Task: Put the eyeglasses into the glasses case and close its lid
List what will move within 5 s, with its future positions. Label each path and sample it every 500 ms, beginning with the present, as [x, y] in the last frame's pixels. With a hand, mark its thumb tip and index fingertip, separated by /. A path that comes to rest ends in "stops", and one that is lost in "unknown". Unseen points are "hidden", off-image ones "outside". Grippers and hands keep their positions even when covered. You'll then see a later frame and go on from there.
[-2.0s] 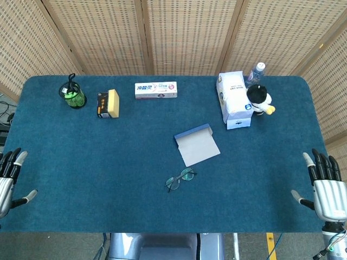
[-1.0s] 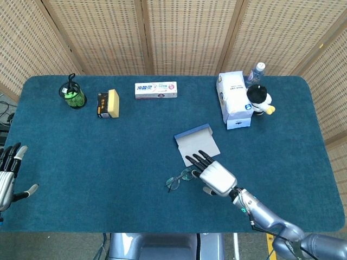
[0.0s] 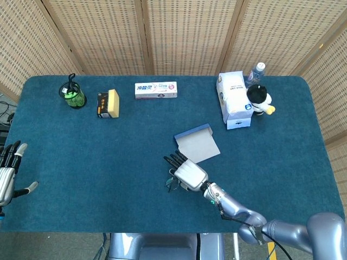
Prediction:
thin-framed eyeglasses: [181, 179] [181, 179] [181, 178] [182, 174] [190, 155] [201, 146] [202, 142] [198, 142] stops
right robot hand: [181, 184]/[170, 172] [180, 183]/[171, 173] [180, 182]/[174, 175] [181, 178]/[175, 171] [189, 159]/[183, 152] [199, 149]/[193, 141] [200, 145]/[193, 137] [196, 144]/[188, 133] [199, 143]/[188, 126] [205, 143]/[191, 119] [215, 144]/[202, 122]

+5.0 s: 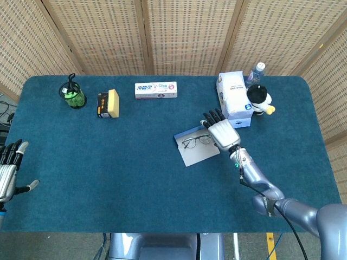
thin-framed eyeglasses: [197, 141] [200, 145] [204, 149] [206, 157] [205, 159] [205, 159] [205, 159] [205, 159] [204, 158] [203, 157] [199, 155]
blue glasses case with grey lining: [197, 145] [199, 148] [202, 153] [202, 159] [201, 161] [201, 161] [201, 161] [201, 161] [201, 160] stops
left robot hand: [38, 181]/[28, 142] [38, 181]/[28, 142] [38, 180]/[28, 142] [41, 182]/[33, 144] stops
right robot hand: [215, 144]/[202, 122] [209, 142]/[198, 126] [208, 141]/[201, 129] [212, 148]/[204, 136] [211, 152]/[203, 142] [218, 158]/[204, 136] [228, 166]/[210, 138] [227, 168]/[210, 142] [223, 165]/[206, 139] [219, 162]/[202, 136] [214, 158]/[200, 132]

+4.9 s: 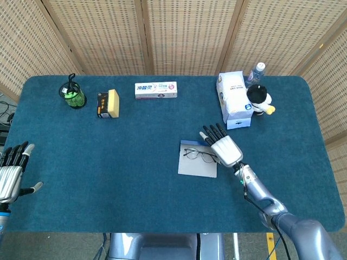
thin-framed eyeglasses: [200, 155] [196, 154] [196, 153] [196, 153] [197, 153] [197, 153] [197, 153] [197, 152] [196, 148] [196, 142] [197, 135]
blue glasses case with grey lining: [198, 159] [198, 159] [198, 159] [198, 159] [198, 159] [198, 159] [198, 159] [198, 158] [198, 154] [198, 145] [198, 137]
right robot hand: [215, 159]/[200, 133] [212, 157]/[197, 131] [211, 155]/[196, 129] [207, 164]/[190, 138] [198, 177]/[182, 157] [194, 177]/[182, 164] [195, 177]/[184, 165] [195, 176]/[184, 165] [197, 171]/[187, 162] [198, 161]/[190, 152] [200, 151]/[193, 141]

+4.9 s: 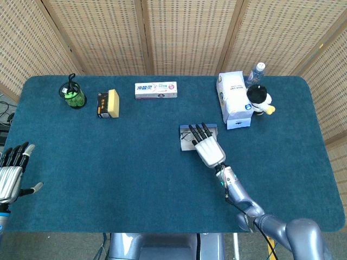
thin-framed eyeglasses: [197, 135] [197, 135] [195, 141] [193, 156] [199, 162] [198, 158] [197, 155] hidden hidden hidden hidden
blue glasses case with grey lining: [198, 137] [198, 136] [198, 140] [195, 156] [200, 161] [200, 157] [198, 154] stops
right robot hand: [200, 151]/[193, 141] [200, 149]/[194, 138] [200, 150]/[192, 142] [200, 165]/[192, 158] [204, 168]/[196, 161] [203, 165]/[196, 157] [200, 160]/[192, 152] [198, 156]/[191, 146] [197, 155]/[183, 133] [201, 159]/[181, 131] [209, 169]/[188, 144]

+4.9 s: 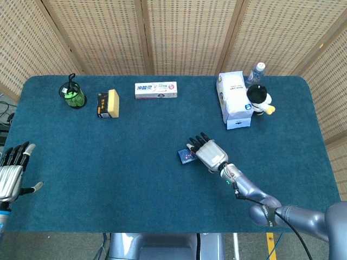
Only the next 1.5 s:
right robot hand: [209, 170]/[188, 145] [207, 166]/[188, 142] [205, 163]/[189, 142] [204, 163]/[191, 144]

